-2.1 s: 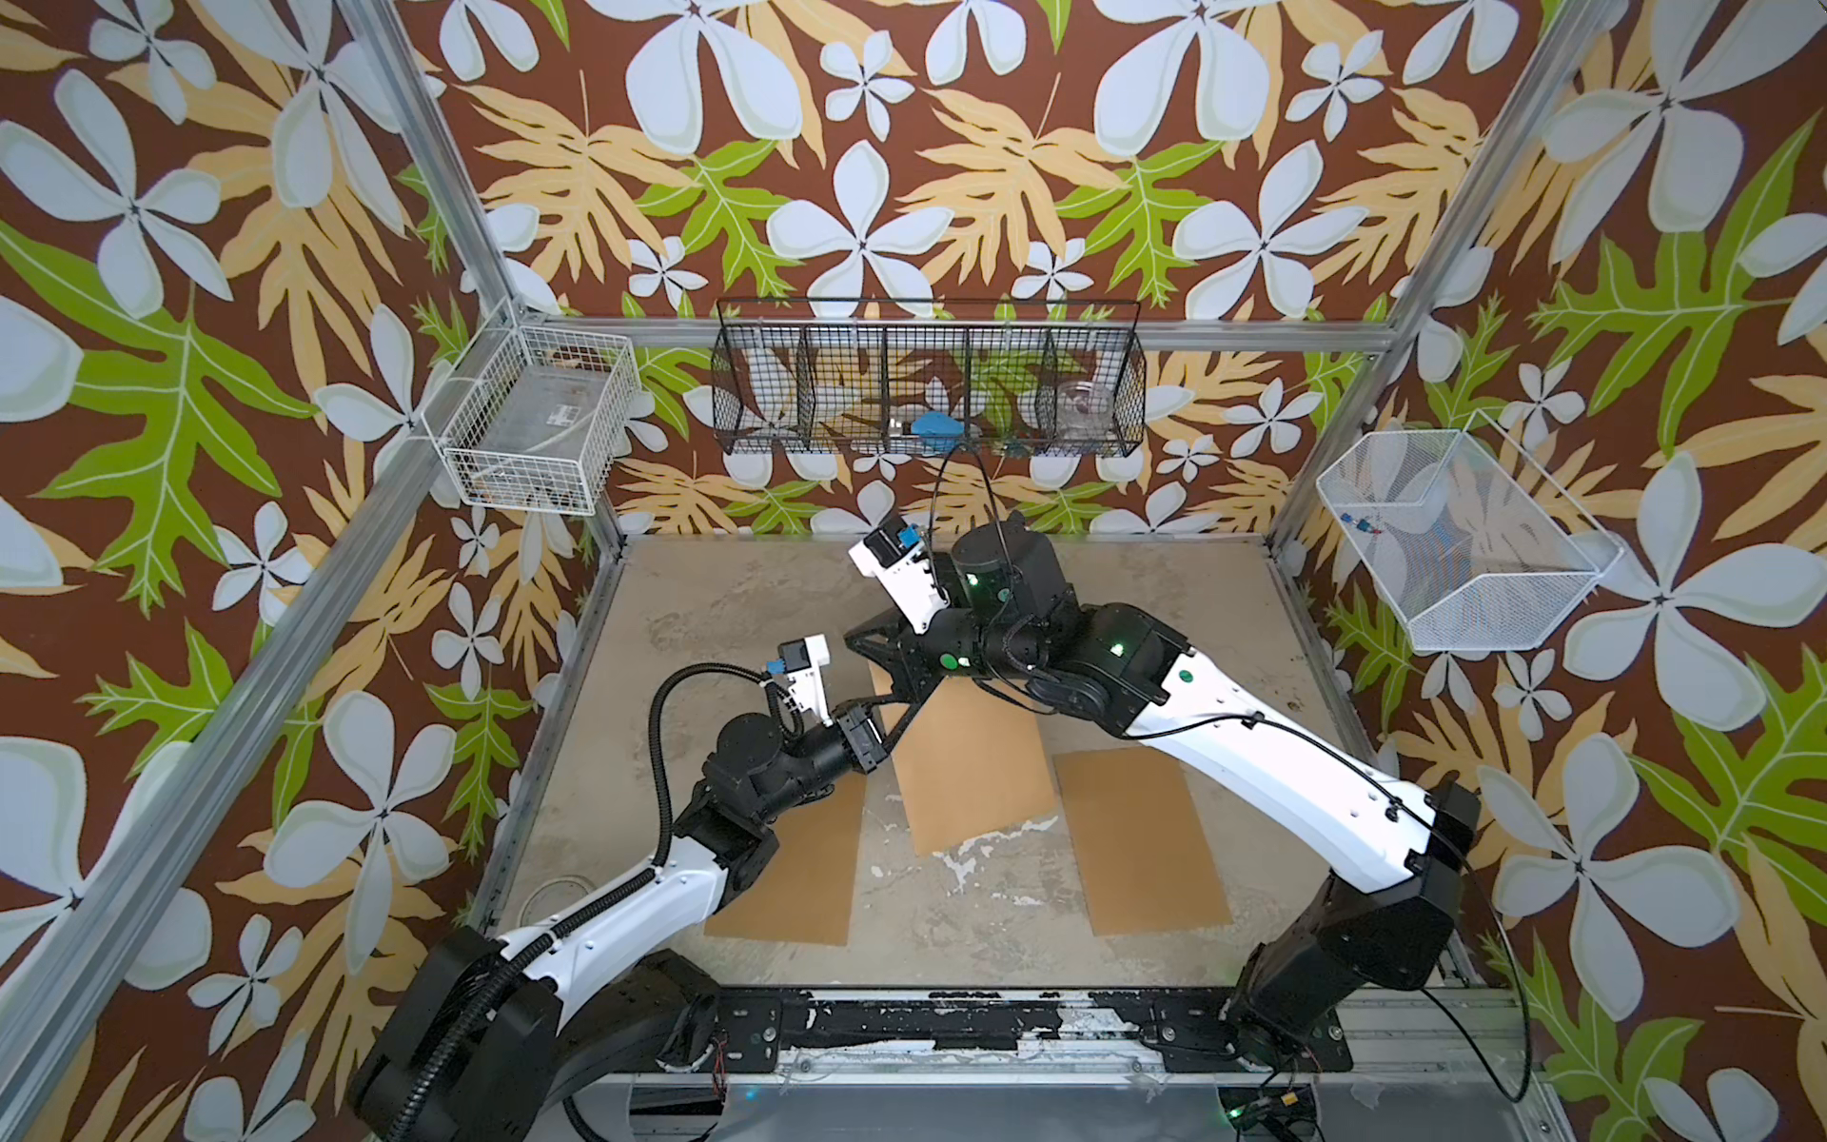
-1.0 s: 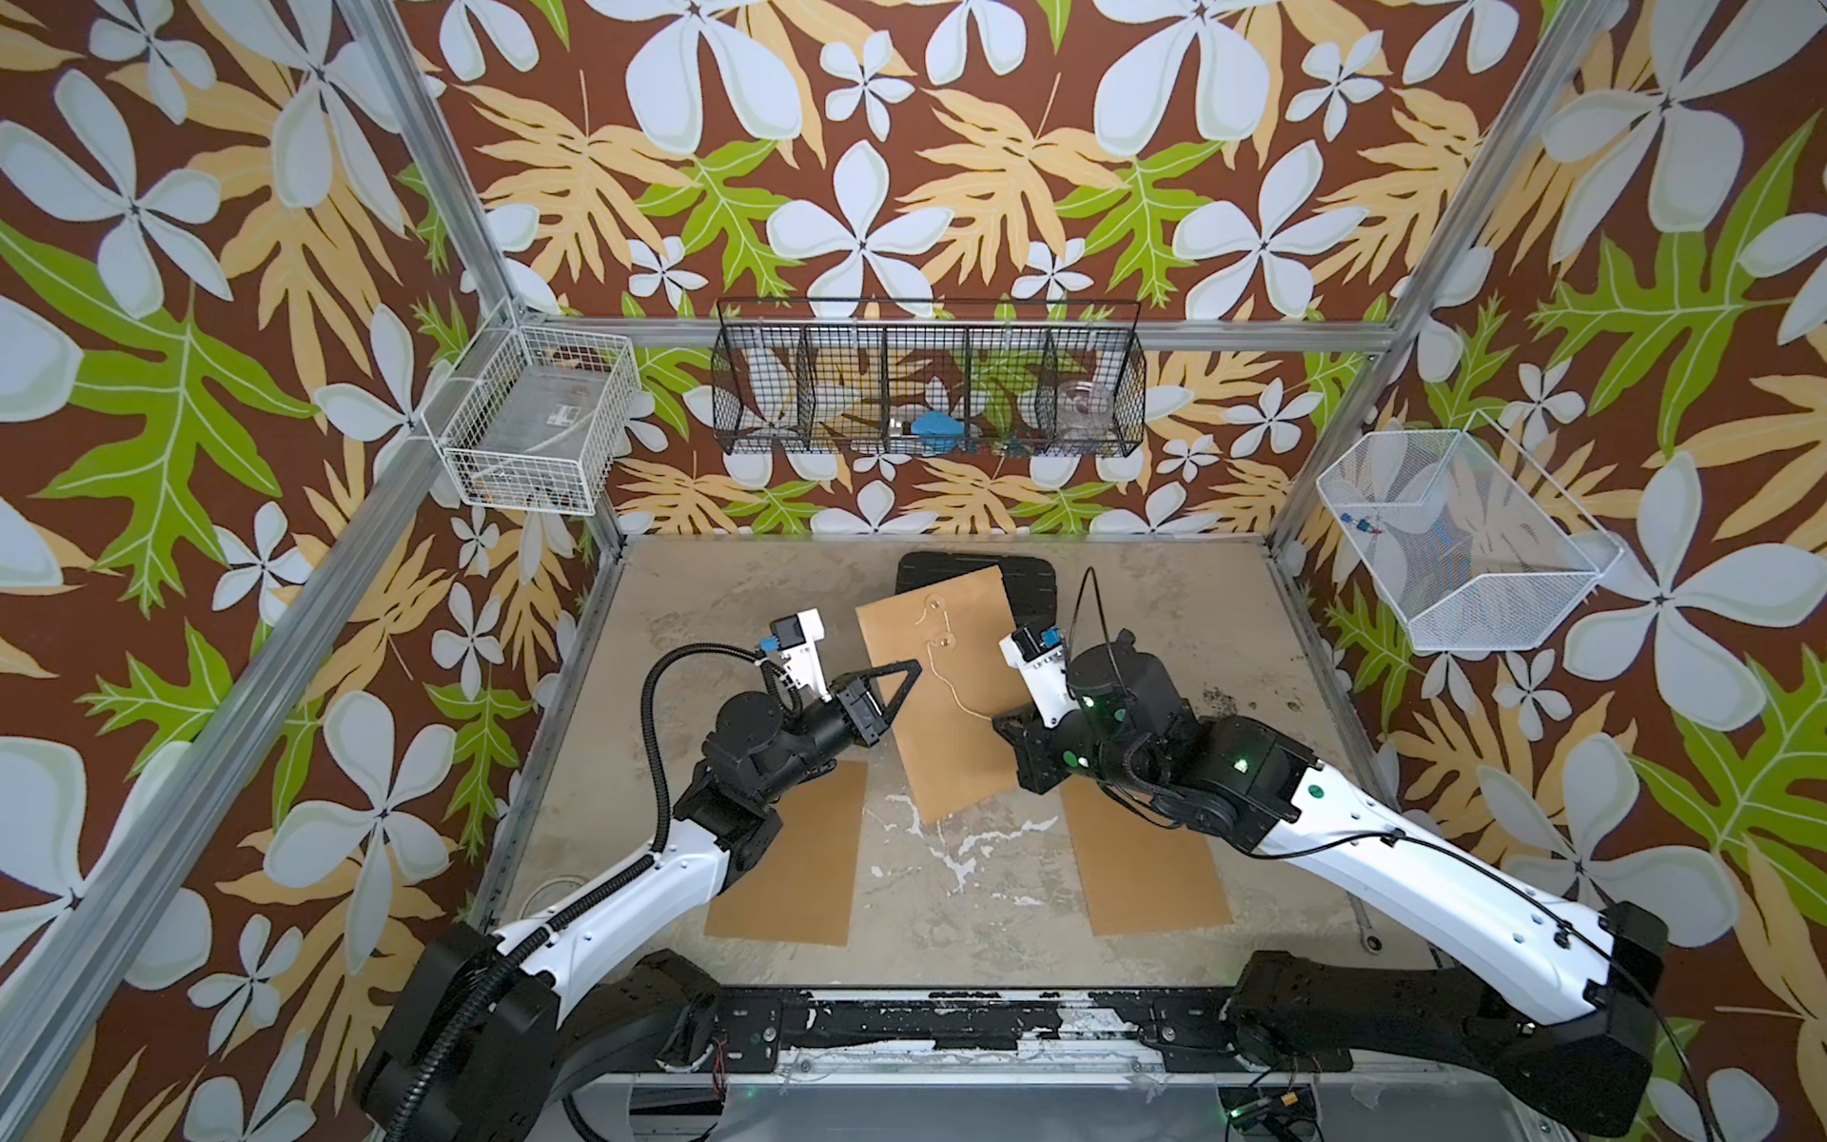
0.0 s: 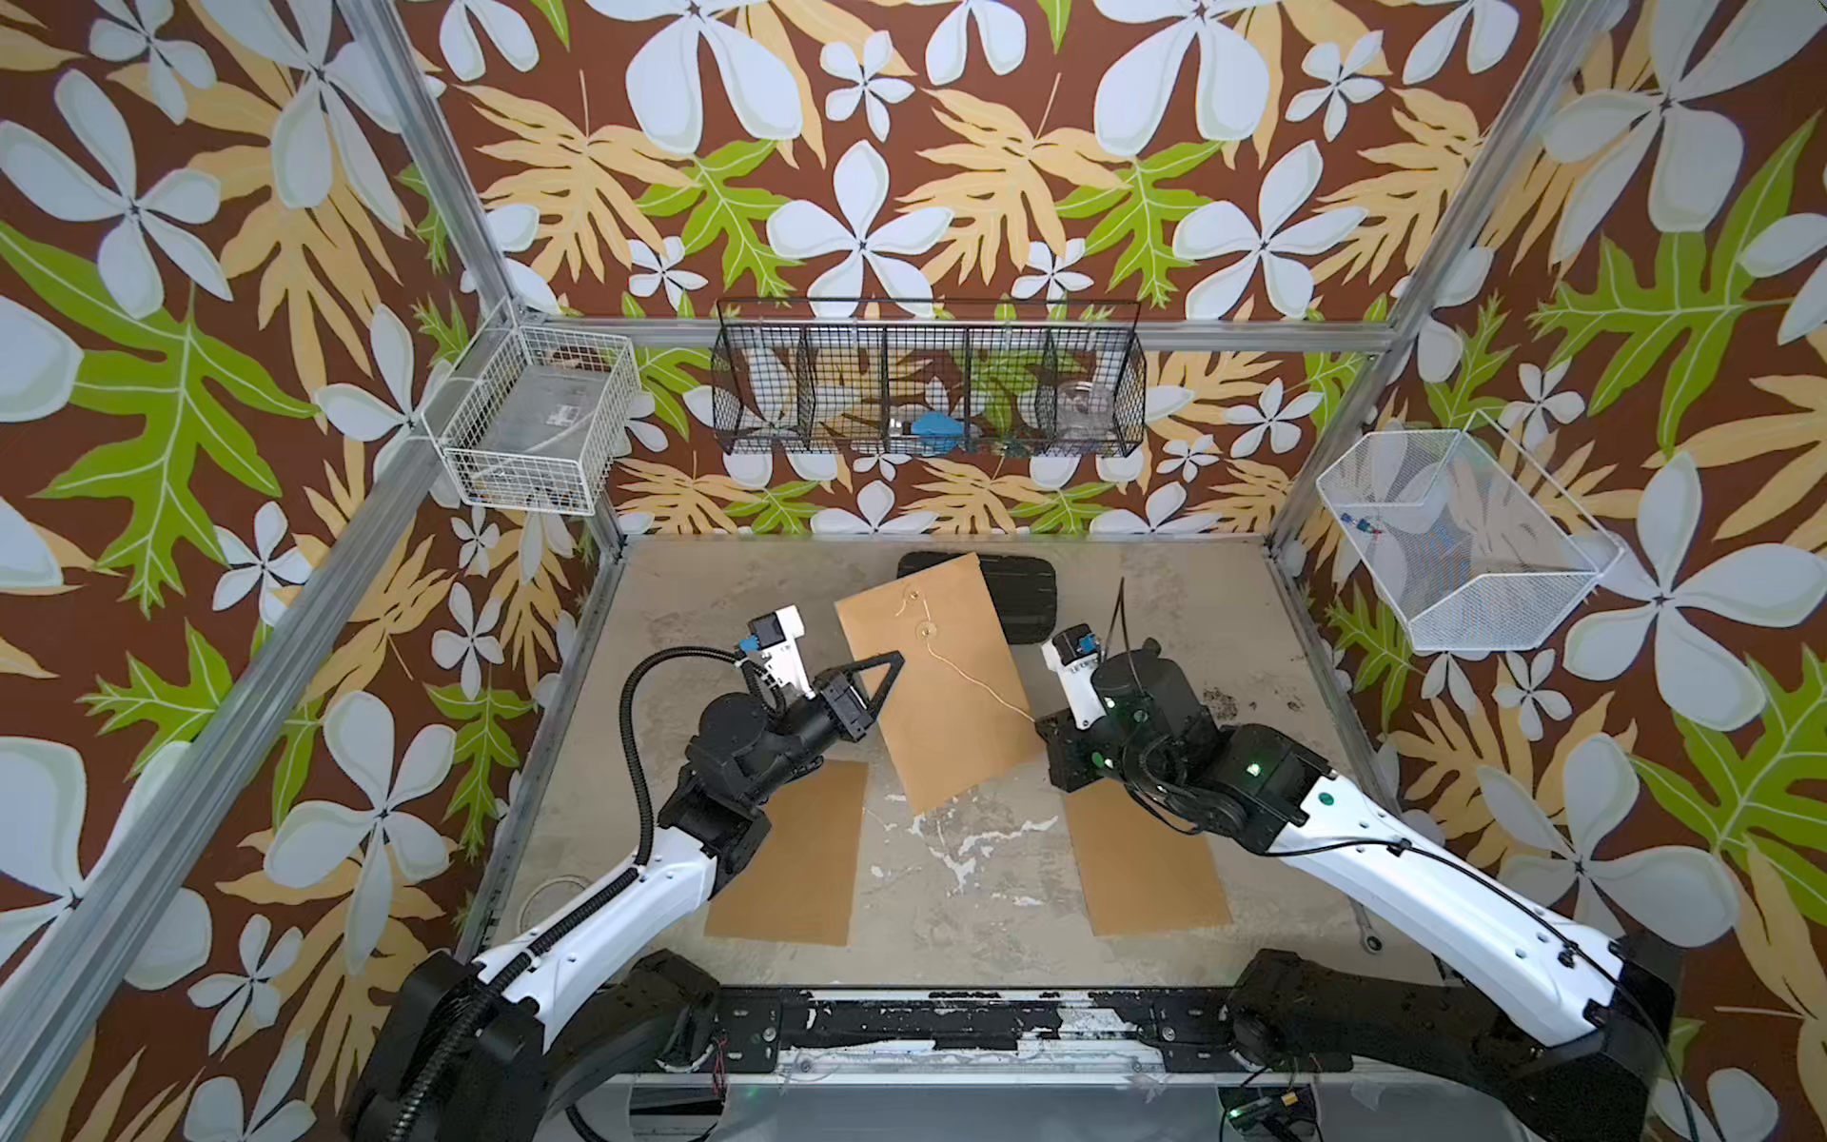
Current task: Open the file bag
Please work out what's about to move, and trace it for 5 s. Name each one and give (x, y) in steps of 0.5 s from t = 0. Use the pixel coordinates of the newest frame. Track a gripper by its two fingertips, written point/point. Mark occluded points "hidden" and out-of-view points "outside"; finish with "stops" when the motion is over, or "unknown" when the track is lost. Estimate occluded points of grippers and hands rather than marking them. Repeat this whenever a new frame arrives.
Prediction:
kraft file bag with string: (936, 682) (933, 688) (939, 717) (939, 742) (959, 759) (962, 757) (963, 755) (964, 746) (960, 722) (959, 707) (955, 692)
robot's left gripper: (898, 657)/(899, 657) (895, 664)/(897, 664) (899, 692)/(901, 691) (900, 712)/(902, 712) (921, 726)/(922, 726) (925, 726)/(926, 726) (926, 723)/(927, 723) (928, 712)/(929, 712) (922, 689)/(924, 689) (919, 678)/(921, 677) (917, 654)/(918, 654)
robot's right gripper: (1038, 725)/(1039, 724) (1061, 712)/(1062, 711) (1054, 665)/(1056, 665) (1018, 617)/(1019, 617) (975, 579)/(977, 579) (911, 570)/(912, 569) (859, 586)/(860, 585) (833, 605)/(834, 604) (889, 636)/(890, 636) (955, 672)/(956, 671) (984, 719)/(985, 718)

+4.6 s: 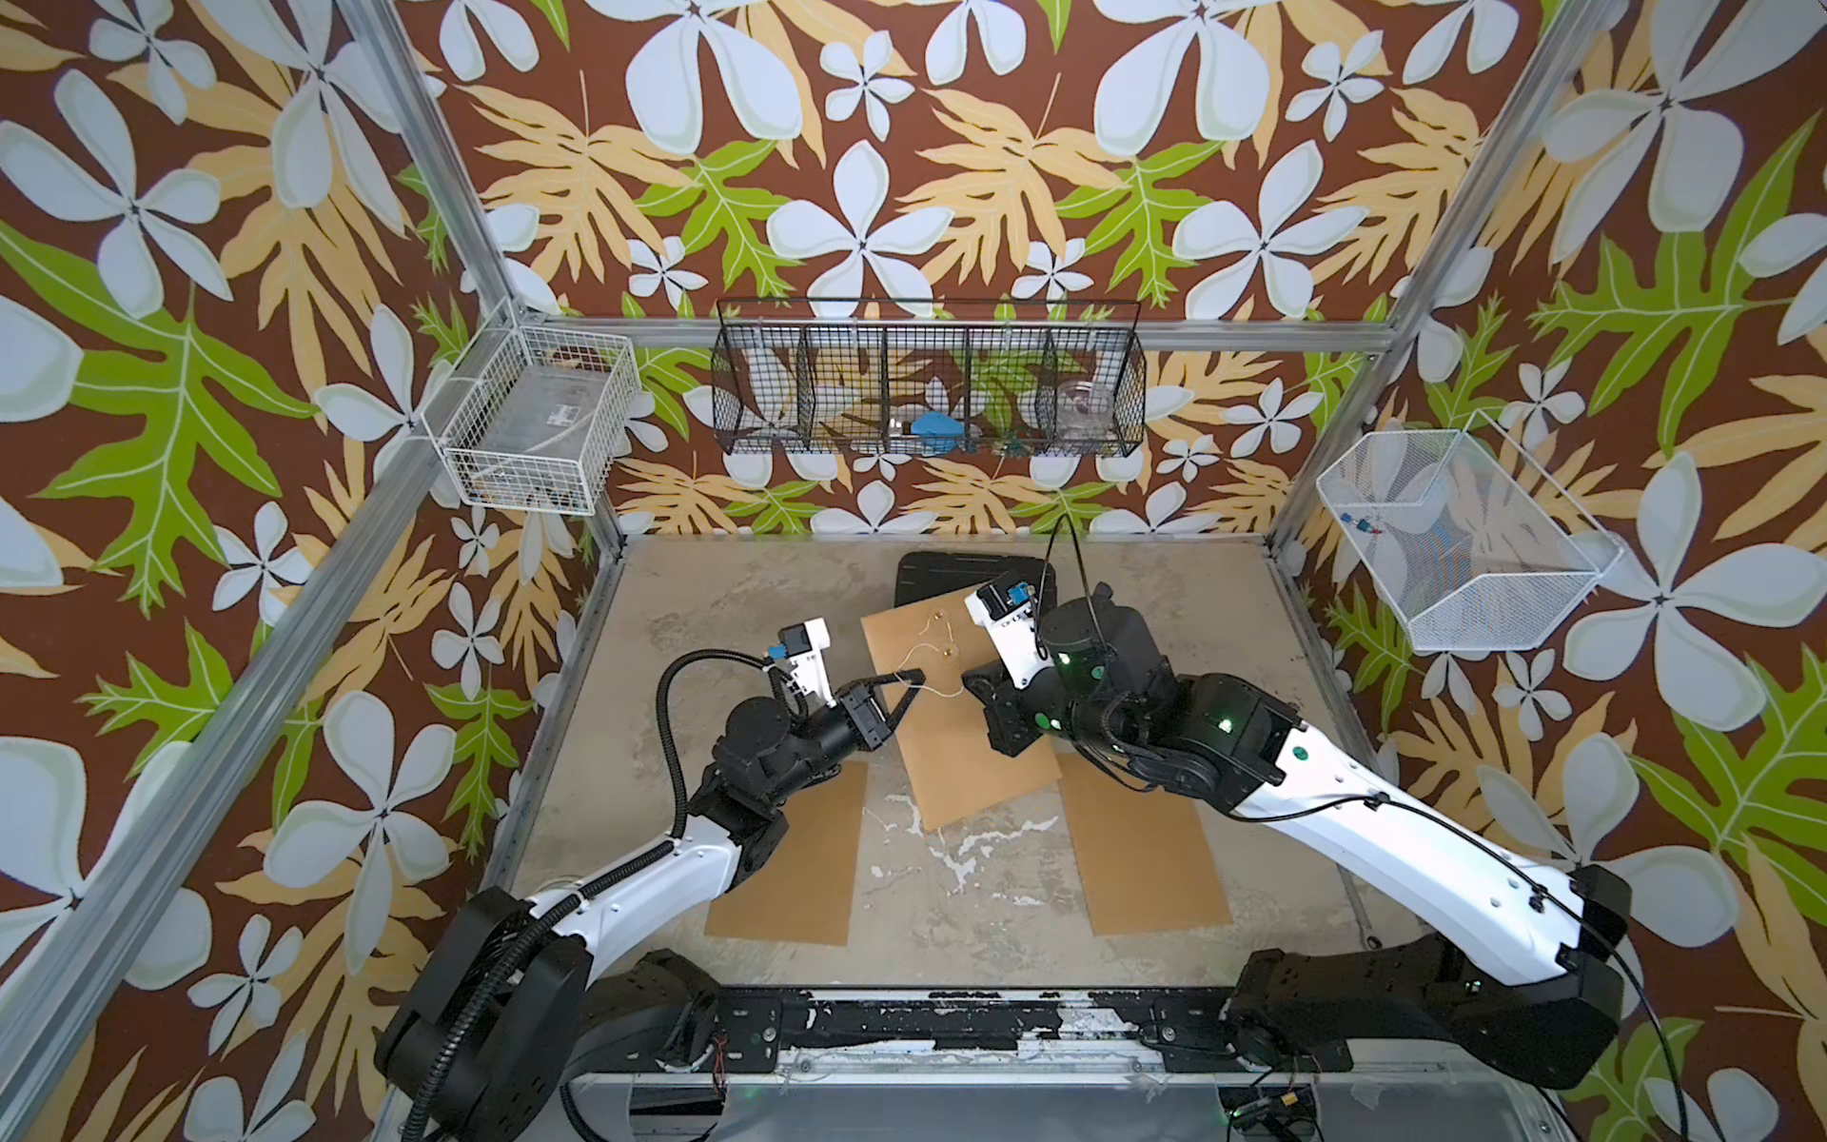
kraft file bag with string: (959, 705) (954, 689) (950, 672) (941, 664) (931, 663) (922, 664) (923, 674) (924, 684) (932, 702) (938, 716) (948, 727)
robot's left gripper: (919, 675)/(920, 674) (916, 651)/(918, 651) (912, 644)/(913, 644) (896, 638)/(897, 638) (885, 637)/(886, 637) (880, 645)/(881, 645) (882, 655)/(883, 654) (892, 659)/(893, 660) (899, 676)/(900, 677) (902, 689)/(903, 691) (915, 700)/(916, 701)
robot's right gripper: (964, 679)/(966, 678) (988, 724)/(990, 723) (1012, 731)/(1013, 730) (1028, 731)/(1029, 731) (1038, 731)/(1039, 731) (1061, 722)/(1062, 722) (1077, 708)/(1079, 708) (1072, 689)/(1101, 681) (1042, 674)/(1072, 662) (1013, 671)/(1039, 658) (994, 660)/(1015, 647)

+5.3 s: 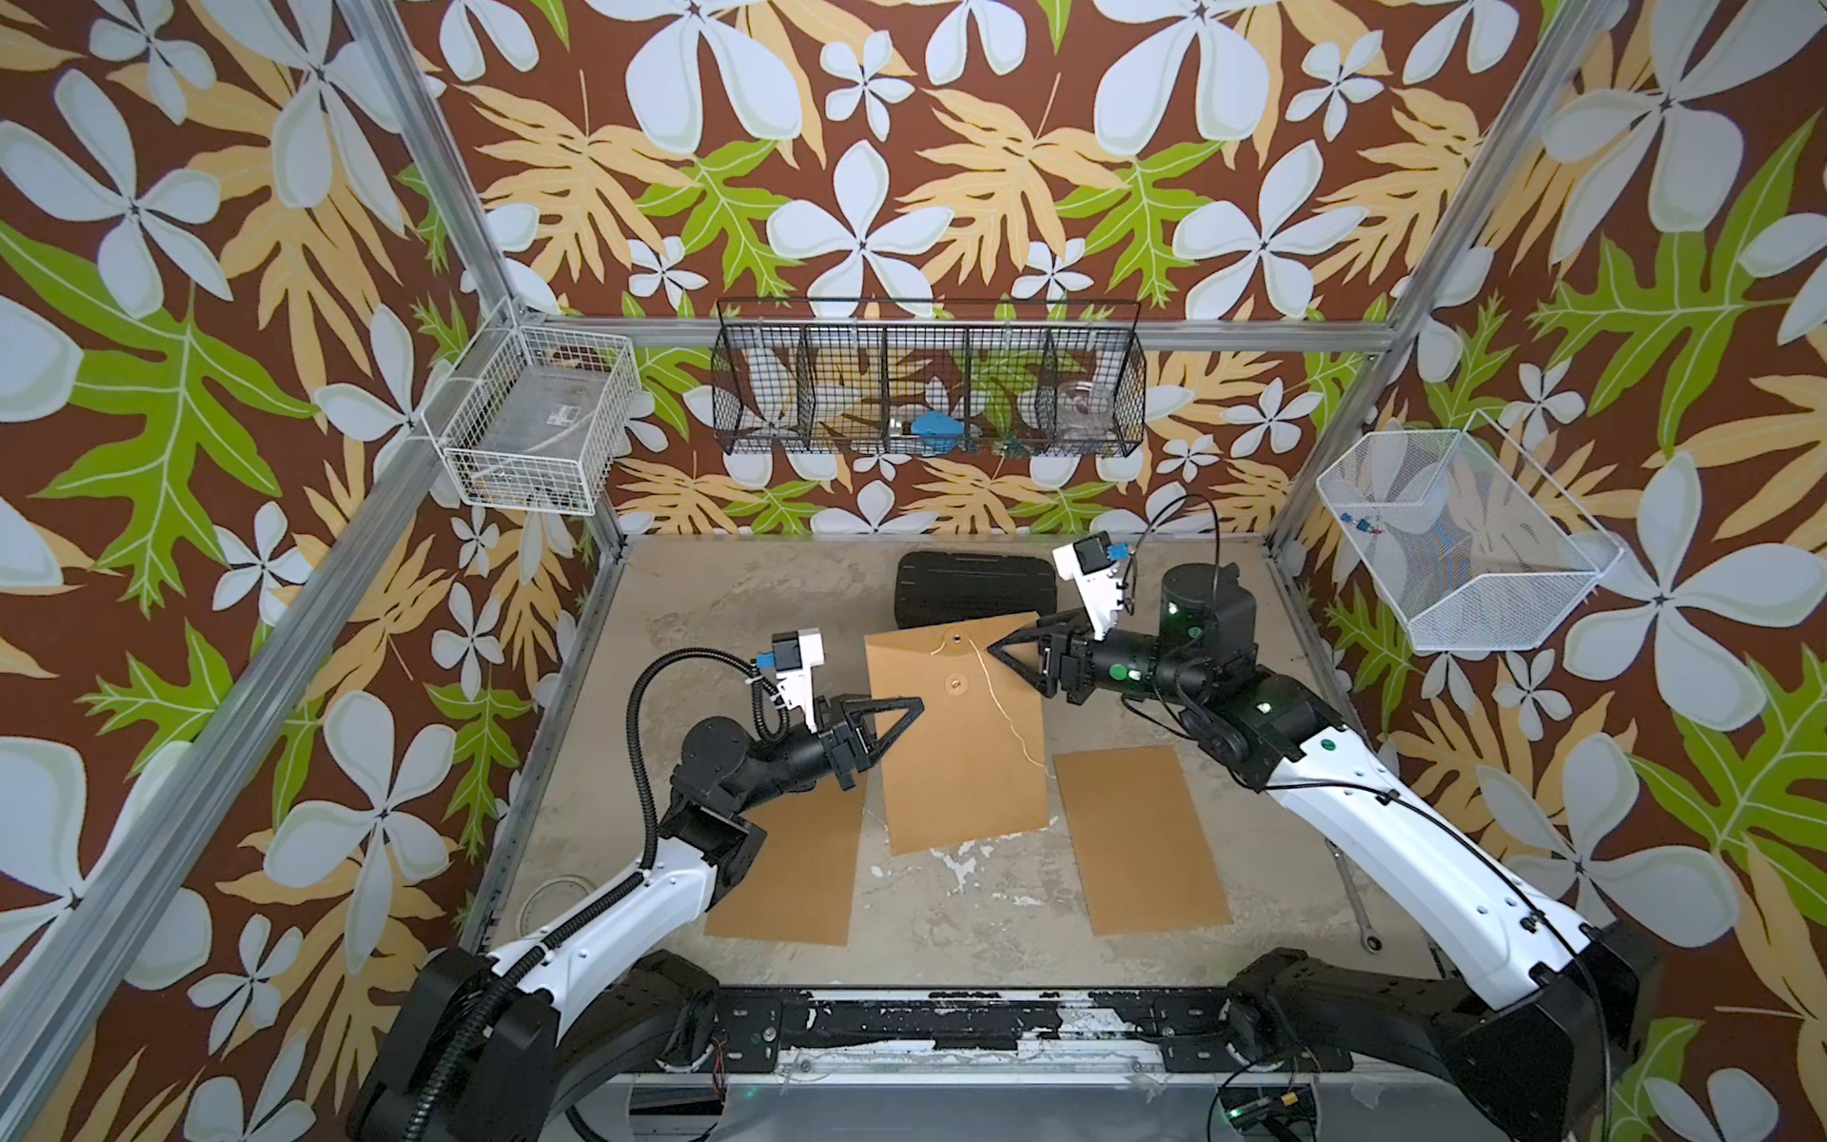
kraft file bag with string: (956, 734) (959, 731) (962, 725) (967, 737) (975, 747) (970, 744) (968, 739) (973, 745) (988, 748) (1002, 793) (996, 814)
robot's left gripper: (920, 702)/(920, 704) (924, 705)/(924, 707) (923, 705)/(926, 709) (924, 671)/(930, 678) (930, 659)/(932, 660) (920, 654)/(920, 654) (912, 647)/(913, 648) (909, 653)/(913, 655) (876, 656)/(892, 660) (853, 670)/(872, 674) (851, 682)/(871, 686)
robot's right gripper: (990, 644)/(1009, 630) (993, 626)/(1002, 618) (993, 626)/(994, 625) (996, 639)/(997, 639) (998, 649)/(998, 648) (999, 665)/(1007, 657) (1006, 700)/(1011, 695) (1014, 708)/(1015, 707) (1024, 715)/(1024, 715) (1031, 756)/(1032, 756) (1026, 775)/(1027, 775)

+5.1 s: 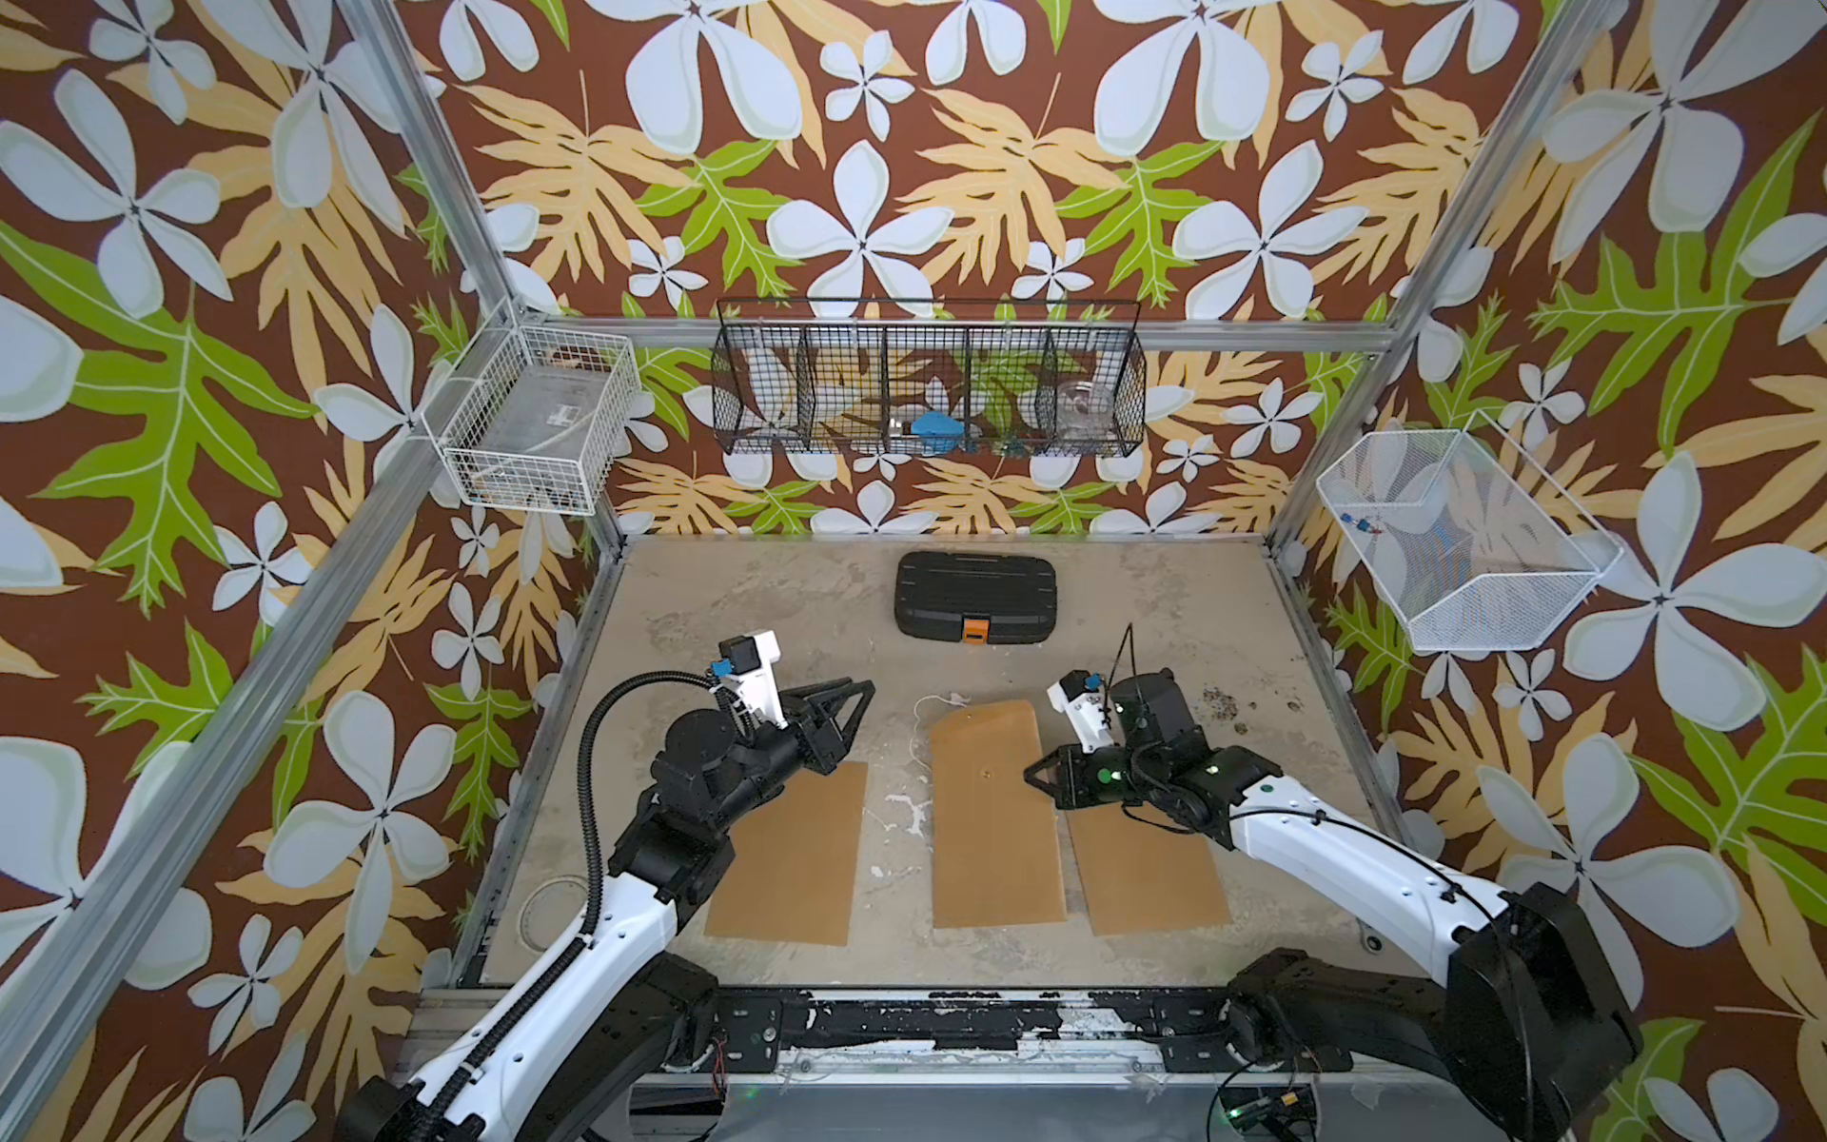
robot's left gripper: (852, 683)/(871, 686) (850, 683)/(871, 687) (851, 686)/(872, 689) (851, 686)/(871, 688) (851, 688)/(871, 691) (851, 691)/(871, 693) (851, 693)/(872, 694) (862, 726)/(892, 724) (919, 777)/(966, 773) (1004, 804)/(1057, 800) (1048, 818)/(1101, 814)
robot's right gripper: (1026, 776)/(1027, 776) (1018, 780)/(1019, 780) (1011, 785)/(1012, 785) (1014, 794)/(1016, 794) (1017, 798)/(1030, 799) (1020, 800)/(1038, 801) (1024, 784)/(1045, 785) (1056, 750)/(1086, 752) (1136, 739)/(1184, 756) (1168, 771)/(1221, 799) (1165, 783)/(1215, 814)

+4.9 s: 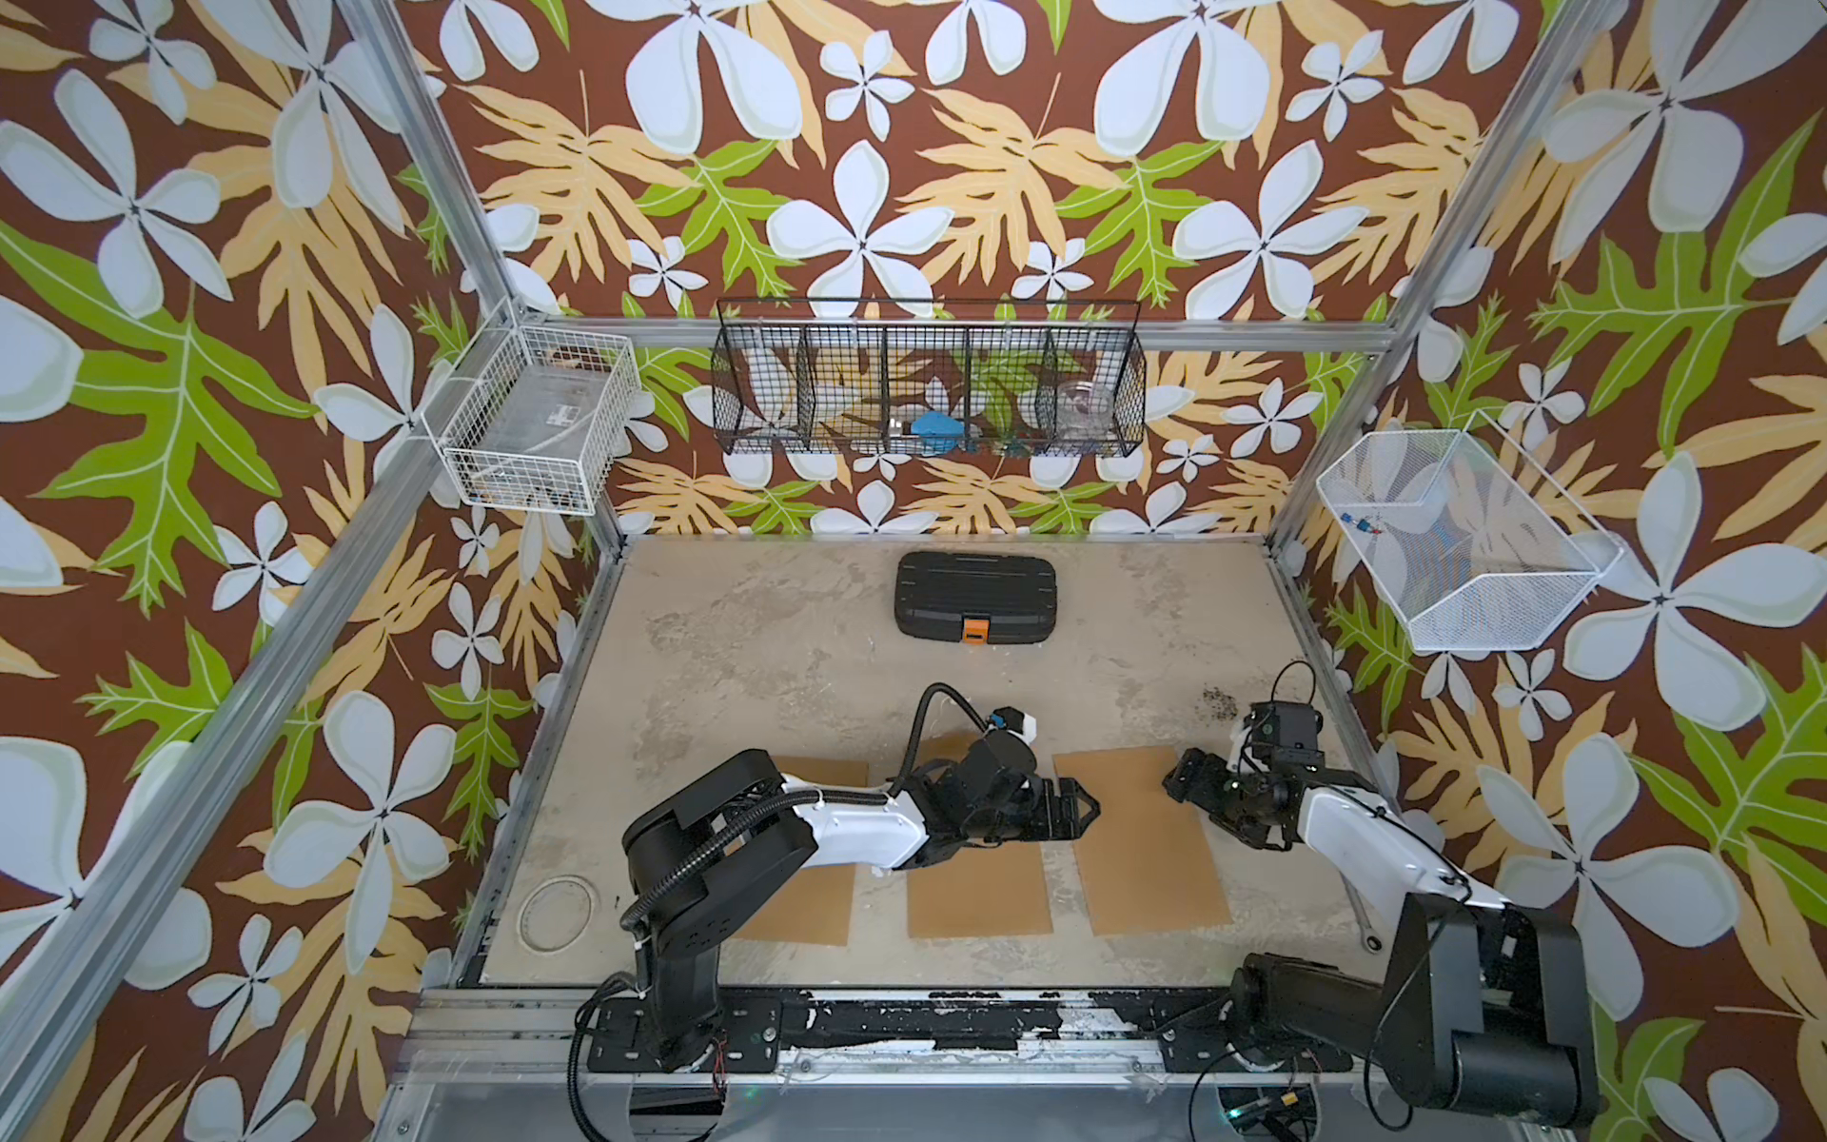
plain kraft file bag: (1142, 839) (1142, 839) (1146, 839) (1150, 839) (1156, 836) (1163, 834) (1170, 824) (1174, 811) (1176, 799) (1170, 800) (1158, 804)
robot's left gripper: (1045, 815)/(1099, 812) (1055, 815)/(1107, 811) (1064, 814)/(1115, 810) (1077, 811)/(1126, 805) (1081, 809)/(1130, 800) (1089, 807)/(1137, 797) (1100, 796)/(1146, 785) (1124, 770)/(1166, 758) (1142, 771)/(1182, 759) (1145, 777)/(1159, 773) (1139, 774)/(1141, 773)
robot's right gripper: (1166, 783)/(1216, 814) (1162, 784)/(1211, 815) (1162, 779)/(1210, 809) (1156, 772)/(1202, 800) (1156, 769)/(1201, 795) (1157, 764)/(1203, 789) (1161, 760)/(1207, 785) (1165, 755)/(1211, 779) (1146, 751)/(1185, 776) (1141, 752)/(1179, 776) (1164, 744)/(1205, 772)

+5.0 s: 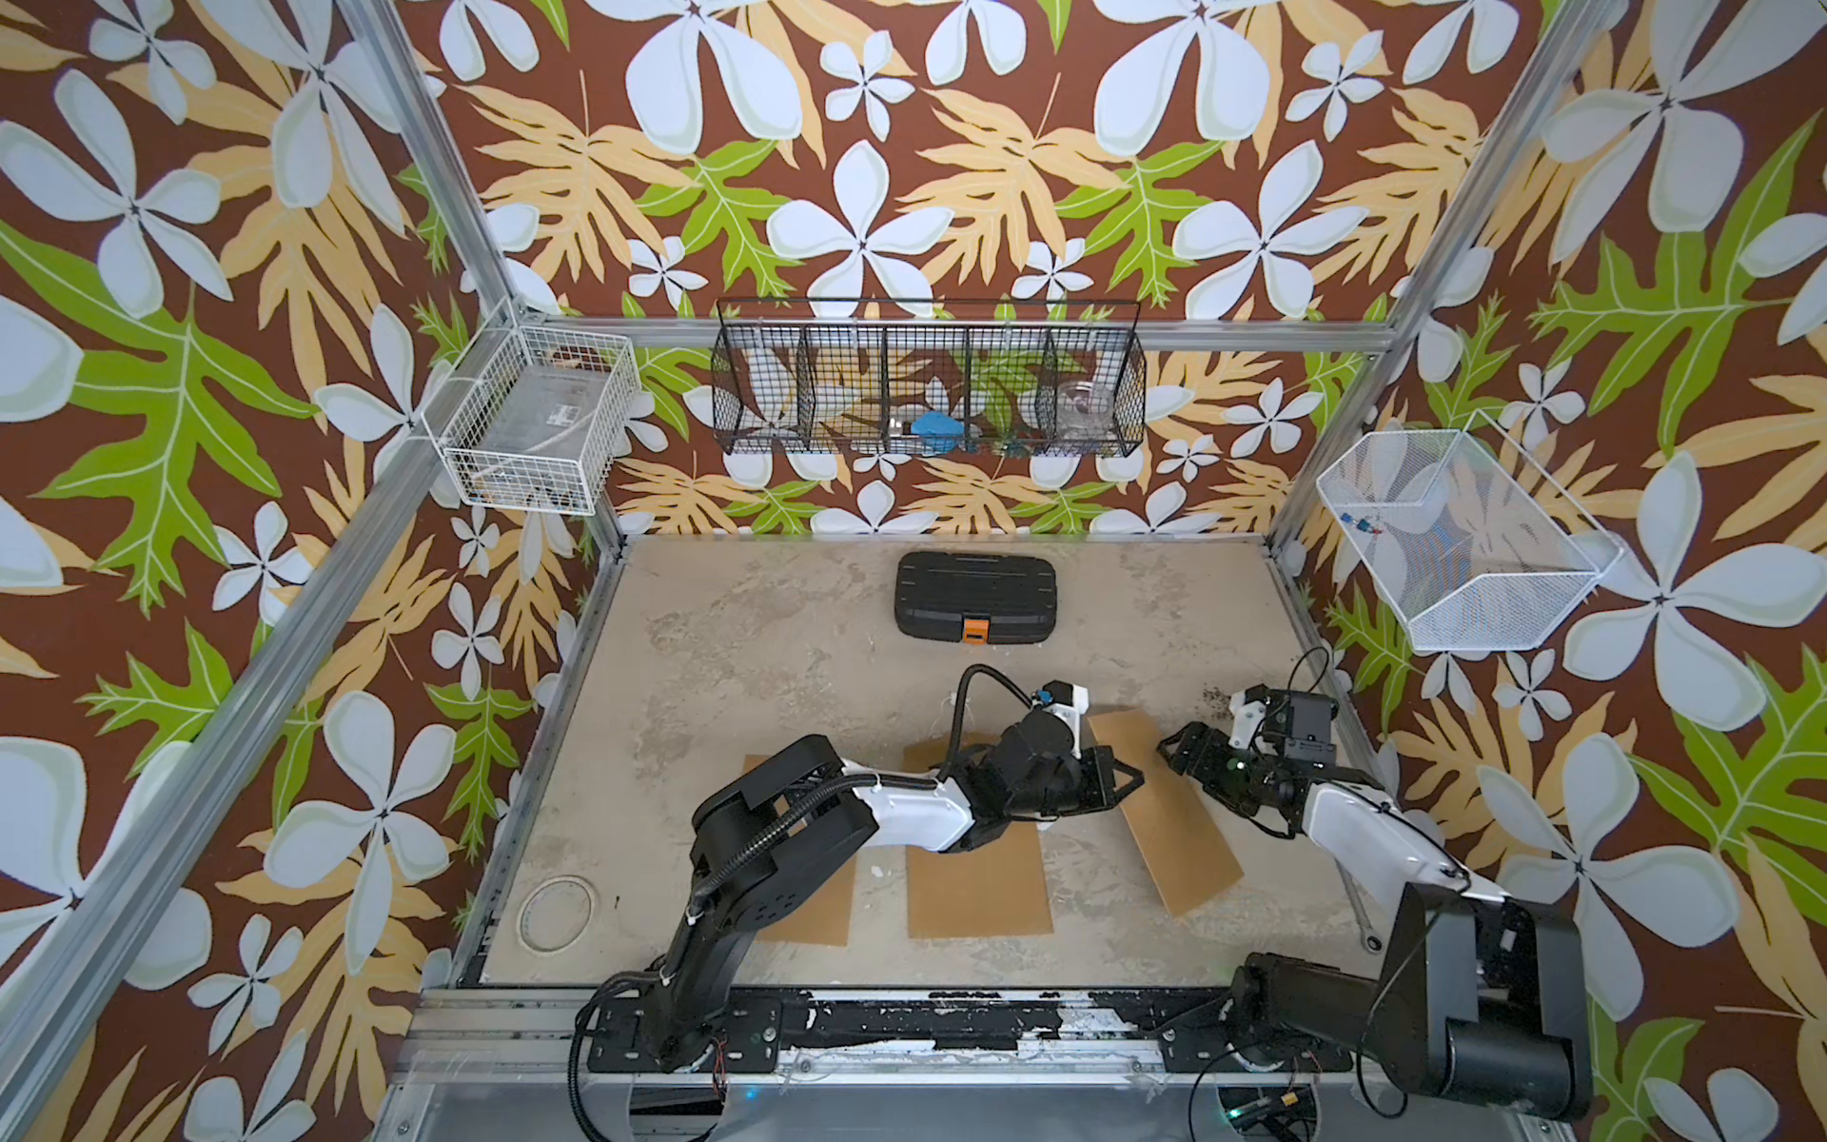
plain kraft file bag: (1159, 808) (1140, 744) (1063, 703) (1036, 699) (1021, 697) (1004, 687) (1000, 679) (1000, 667) (1009, 658) stops
robot's left gripper: (1140, 777)/(1142, 777) (1125, 722)/(1127, 723) (1039, 696)/(1041, 698) (1007, 693)/(1009, 695) (990, 693)/(992, 695) (963, 671)/(965, 673) (955, 660)/(957, 662) (942, 644)/(953, 653) (884, 612)/(934, 625) (886, 593)/(955, 592) (946, 563)/(1020, 558)
robot's right gripper: (1161, 748)/(1201, 776) (1183, 696)/(1230, 718) (1136, 689)/(1170, 690) (1106, 693)/(1137, 679) (1049, 723)/(1075, 696) (1054, 725)/(1069, 703) (1049, 732)/(1057, 717) (1052, 724)/(1052, 723) (1062, 706)/(1063, 705) (1040, 714)/(1042, 713) (1034, 713)/(1036, 713)

